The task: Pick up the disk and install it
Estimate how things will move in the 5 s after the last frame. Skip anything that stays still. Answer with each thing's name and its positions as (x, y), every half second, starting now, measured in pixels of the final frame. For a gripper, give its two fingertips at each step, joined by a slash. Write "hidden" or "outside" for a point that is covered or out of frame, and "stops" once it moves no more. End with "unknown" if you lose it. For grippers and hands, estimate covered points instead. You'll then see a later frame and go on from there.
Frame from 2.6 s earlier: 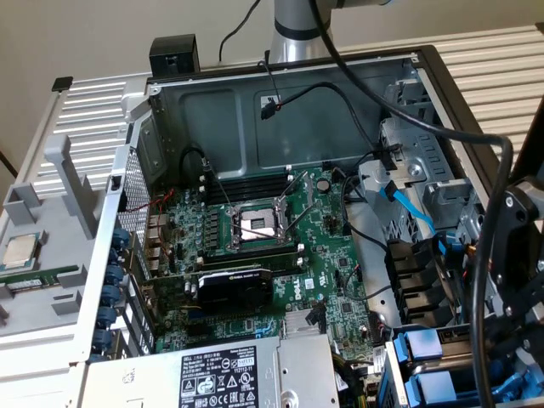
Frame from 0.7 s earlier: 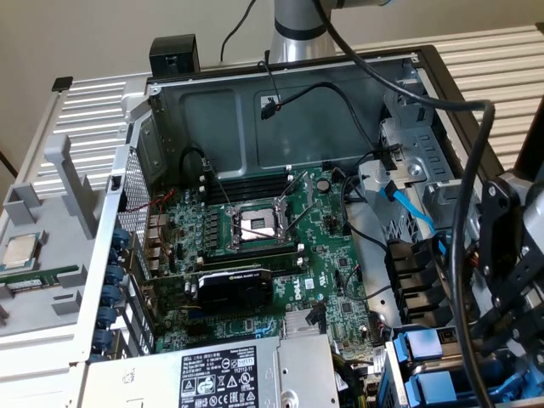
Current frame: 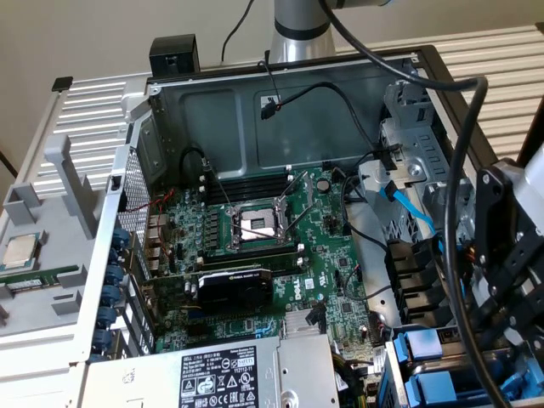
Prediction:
black robot gripper: (469, 326)/(479, 344) (469, 323)/(479, 341) (469, 319)/(478, 337) (468, 315)/(477, 334) (467, 313)/(476, 331) (466, 312)/(475, 330) (466, 310)/(475, 329) (465, 309)/(474, 327) (464, 307)/(474, 325) stops

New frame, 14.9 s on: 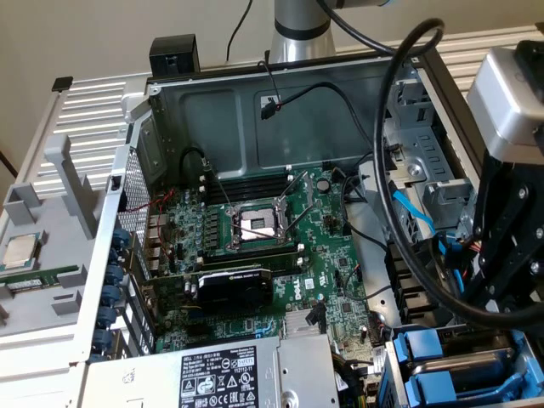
black robot gripper: (460, 298)/(468, 317) (458, 288)/(466, 307) (458, 285)/(466, 304) (458, 286)/(467, 304) (459, 288)/(468, 307) (460, 290)/(468, 309) (460, 292)/(468, 310) (460, 293)/(469, 312) stops

